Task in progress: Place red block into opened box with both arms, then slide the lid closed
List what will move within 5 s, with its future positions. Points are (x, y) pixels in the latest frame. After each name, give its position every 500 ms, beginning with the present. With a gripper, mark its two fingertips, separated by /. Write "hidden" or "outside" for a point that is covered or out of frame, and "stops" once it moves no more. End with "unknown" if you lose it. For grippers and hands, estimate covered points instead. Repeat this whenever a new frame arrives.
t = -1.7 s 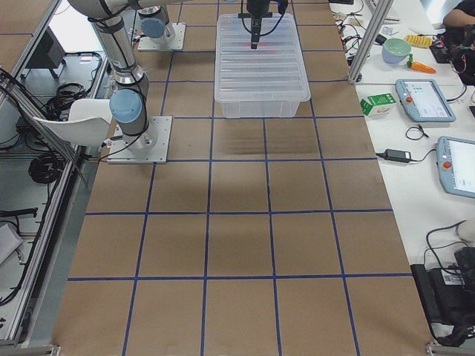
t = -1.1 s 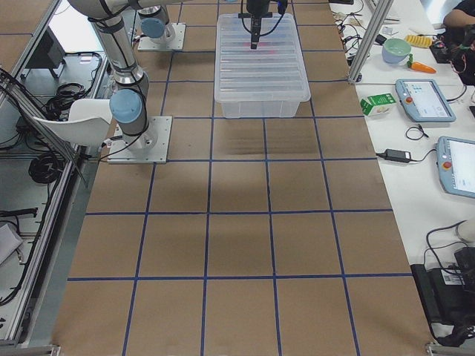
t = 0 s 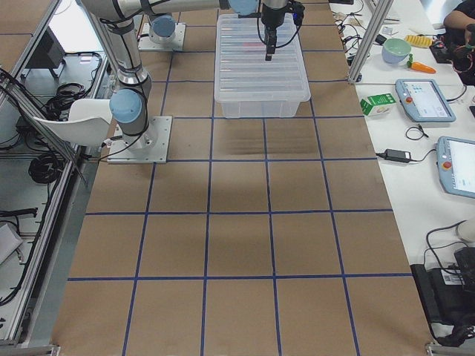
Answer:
clear plastic box lid: (260, 57) (260, 57) (260, 57) (260, 57) (260, 58) (260, 61) (260, 66) (261, 71) (261, 77) (261, 82) (261, 83)
robot's left gripper: outside outside (257, 7)/(262, 13) (260, 18)/(265, 22) (256, 20)/(262, 25) (257, 24)/(261, 28) (259, 24)/(262, 26) (264, 6)/(266, 8) (267, 3)/(269, 5) (265, 13)/(266, 16) (262, 12)/(265, 19)
robot's right gripper: (268, 48)/(270, 63) (274, 74)/(274, 92) (272, 91)/(272, 108) (270, 96)/(272, 113) (272, 98)/(273, 115) (274, 101)/(277, 117) (275, 107)/(278, 124) (275, 115)/(279, 133) (275, 124)/(280, 141) (275, 128)/(280, 146) (275, 129)/(280, 147)

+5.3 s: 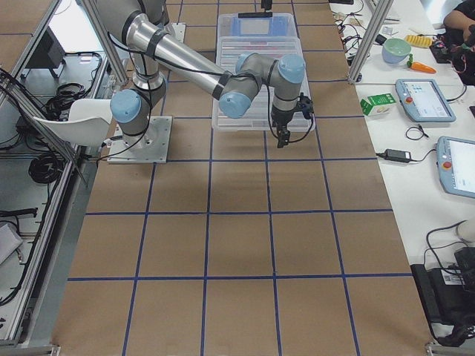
clear plastic box lid: (261, 83) (261, 83) (261, 84) (261, 84) (261, 84) (261, 84) (261, 83) (261, 83) (261, 80) (261, 77) (260, 72)
robot's left gripper: (263, 6)/(267, 14) outside outside stops
robot's right gripper: (275, 129)/(280, 147) (275, 129)/(281, 147) (278, 121)/(283, 139) (279, 78)/(281, 95) (274, 57)/(276, 73) (277, 66)/(279, 82) (281, 105)/(286, 124) (280, 136)/(286, 157) (273, 140)/(275, 161) (272, 129)/(274, 148) (272, 117)/(273, 135)

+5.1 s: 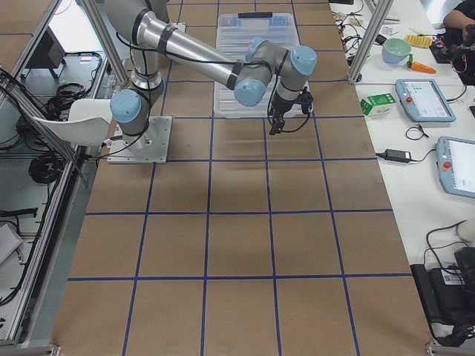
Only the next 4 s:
clear plastic box lid: (260, 70) (260, 65) (260, 60) (260, 55) stops
robot's right gripper: (271, 114)/(271, 132) (270, 105)/(270, 122) (270, 100)/(270, 116) (270, 97)/(270, 113) (274, 94)/(275, 110) (266, 77)/(267, 92) (254, 53)/(253, 67) (252, 44)/(250, 58) (252, 44)/(251, 58)

